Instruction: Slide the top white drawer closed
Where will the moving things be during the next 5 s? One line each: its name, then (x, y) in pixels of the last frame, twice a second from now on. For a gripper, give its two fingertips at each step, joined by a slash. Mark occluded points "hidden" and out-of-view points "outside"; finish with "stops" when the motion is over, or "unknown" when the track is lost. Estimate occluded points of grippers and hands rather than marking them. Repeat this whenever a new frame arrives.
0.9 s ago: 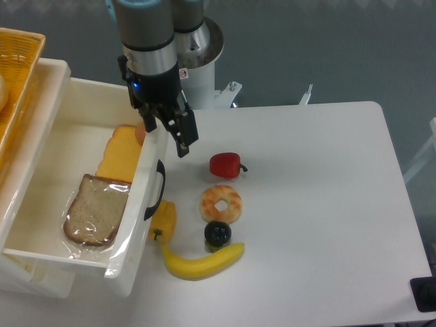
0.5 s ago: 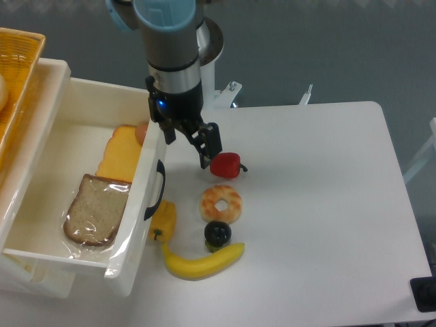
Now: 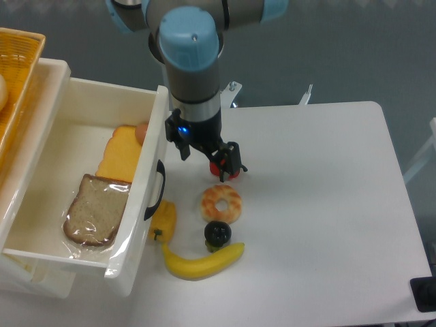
white drawer with black handle: (91, 183) (91, 183) (91, 183) (91, 183) (91, 183) (91, 183) (88, 179) (81, 178) (71, 177) (60, 175) (50, 173)
gripper: (221, 177)/(186, 156) (241, 196)/(203, 181) (246, 206)/(207, 198) (237, 212)/(198, 206) (219, 219)/(180, 212) (214, 217)/(175, 210) (209, 215)/(170, 207) (200, 214)/(161, 205) (185, 215)/(146, 204) (166, 215)/(127, 201) (147, 215)/(109, 198)

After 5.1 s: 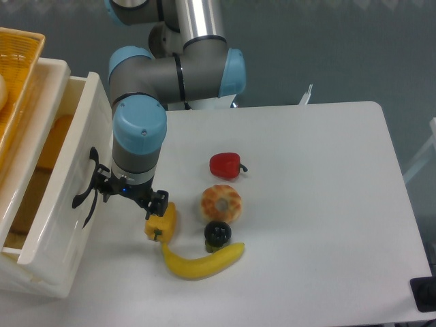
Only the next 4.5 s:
white drawer with black handle: (49, 172) (44, 170) (41, 169) stops
gripper: (146, 215)/(108, 198) (140, 216)/(102, 198) (134, 215)/(97, 197) (131, 215)/(93, 196) (127, 214)/(90, 195) (127, 215)/(89, 196) (126, 215)/(89, 195) (128, 215)/(91, 196) (154, 218)/(114, 202) (202, 218)/(169, 194)

